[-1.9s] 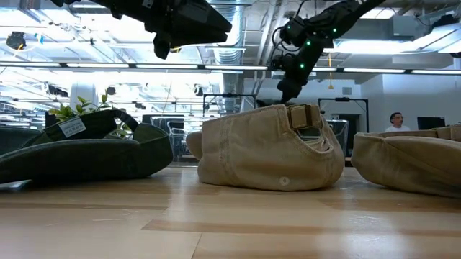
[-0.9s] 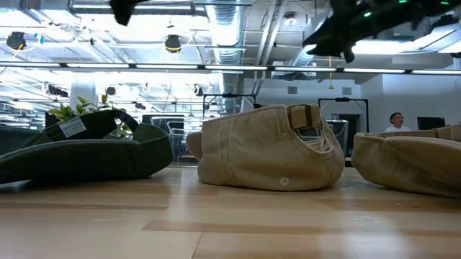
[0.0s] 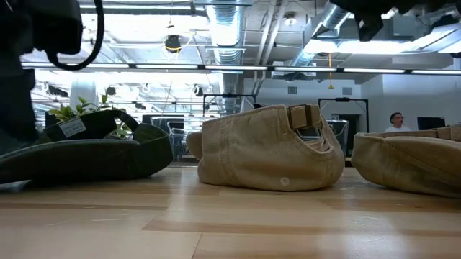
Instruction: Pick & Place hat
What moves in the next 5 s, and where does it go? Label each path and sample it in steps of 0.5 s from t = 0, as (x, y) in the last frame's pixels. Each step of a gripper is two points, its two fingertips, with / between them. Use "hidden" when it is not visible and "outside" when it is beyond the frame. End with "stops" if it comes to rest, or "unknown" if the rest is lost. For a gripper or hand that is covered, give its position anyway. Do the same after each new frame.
dark green cap: (81, 150) (81, 150) (81, 150) (81, 148) (81, 140) (87, 141) (109, 133) (134, 82) (155, 22) (189, 45) (222, 45)
tan cap: (268, 148) (268, 148) (268, 148) (268, 148) (268, 148) (268, 148) (275, 144) (281, 140) (272, 145) stops
robot's left gripper: (32, 136)/(30, 124) outside outside outside outside outside (27, 147)/(28, 146) (79, 67)/(79, 65) (105, 37)/(105, 35) (144, 58)/(144, 57) (173, 62)/(173, 61)

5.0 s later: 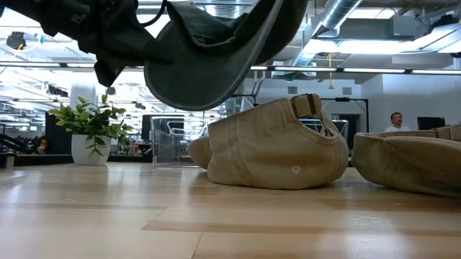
robot's right gripper: outside outside (244, 52)/(244, 52) (250, 13)/(250, 13) (213, 9)/(213, 9) (245, 28)/(245, 28) outside outside (227, 24)/(227, 24) outside outside

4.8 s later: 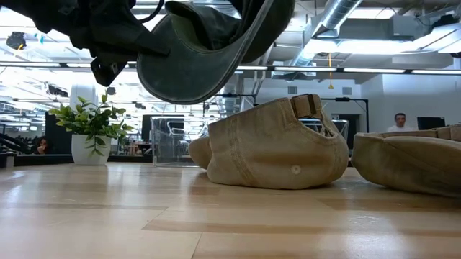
dark green cap: (215, 43) (213, 41) (212, 42) (213, 46) (214, 45) (216, 42) (238, 41) (275, 40) (304, 40) (312, 50) (313, 67)
robot's left gripper: (168, 56)/(168, 55) (165, 55)/(165, 53) (158, 55)/(158, 54) (161, 61)/(161, 60) (163, 60)/(163, 59) (165, 54)/(165, 53) (168, 57)/(167, 48) (168, 55)/(168, 46) (169, 54)/(168, 45) stops
robot's right gripper: (237, 2)/(237, 2) outside outside/(259, 5) (254, 6)/(260, 26) (256, 15)/(262, 33) (245, 26)/(250, 38) (246, 24)/(246, 24) outside outside (305, 5)/(305, 5) (292, 34)/(292, 34)

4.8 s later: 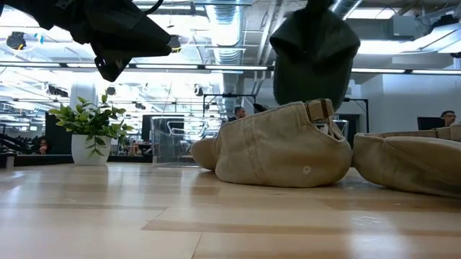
dark green cap: (314, 62) (311, 75) (307, 89) (304, 102) (299, 118) (295, 128) stops
robot's left gripper: (170, 51)/(169, 42) (170, 51)/(169, 42) (171, 50)/(170, 40) (174, 45)/(173, 36) (176, 45)/(175, 35) (177, 47)/(177, 38) (177, 47)/(177, 39) (175, 53)/(175, 45) (174, 53)/(174, 44) (173, 29)/(171, 17) (204, 67)/(200, 60)
robot's right gripper: (303, 22)/(303, 22) (296, 64)/(296, 64) (294, 72)/(294, 72) (280, 75)/(280, 75) (274, 102)/(274, 102) (273, 106)/(274, 104) (279, 106)/(281, 101) (283, 95)/(284, 91) (287, 66)/(288, 67) (326, 45)/(321, 52) (355, 43)/(346, 51)

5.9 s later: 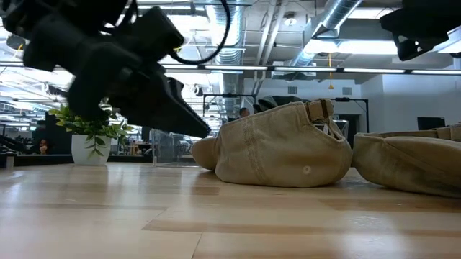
robot's left gripper: (208, 133)/(206, 135) (219, 127)/(216, 129) (213, 137)/(210, 144) (204, 150)/(201, 157) (213, 150)/(213, 152) (216, 125)/(216, 125) (210, 87)/(209, 87) (210, 136)/(207, 140) (209, 139)/(206, 145) (209, 143)/(207, 148) (209, 169)/(207, 175)
robot's right gripper: (402, 9)/(383, 24) (402, 9)/(382, 24) (402, 8)/(382, 23) (402, 8)/(382, 23) (399, 9)/(380, 24) (380, 5)/(367, 19) (374, 8)/(363, 22) (378, 7)/(366, 21) stops

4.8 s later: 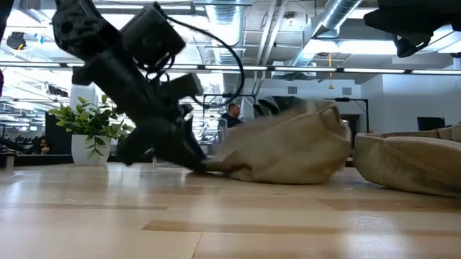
tan cap: (277, 146) (272, 149) (272, 108) (272, 67) (277, 52) (288, 45) (290, 36) (287, 23) (281, 22) (274, 28) (267, 35)
clear plastic bin: (189, 142) (170, 141) stops
robot's left gripper: (205, 164)/(202, 170) (211, 163)/(211, 164) (217, 94)/(217, 94) (219, 29)/(219, 29) (220, 48)/(220, 48) outside outside outside outside outside outside
robot's right gripper: (378, 7)/(366, 21) (378, 7)/(366, 21) (370, 13)/(361, 25) (331, 43)/(332, 45) (301, 24)/(301, 25) (285, 54)/(285, 54) outside outside outside (335, 23)/(335, 23) outside

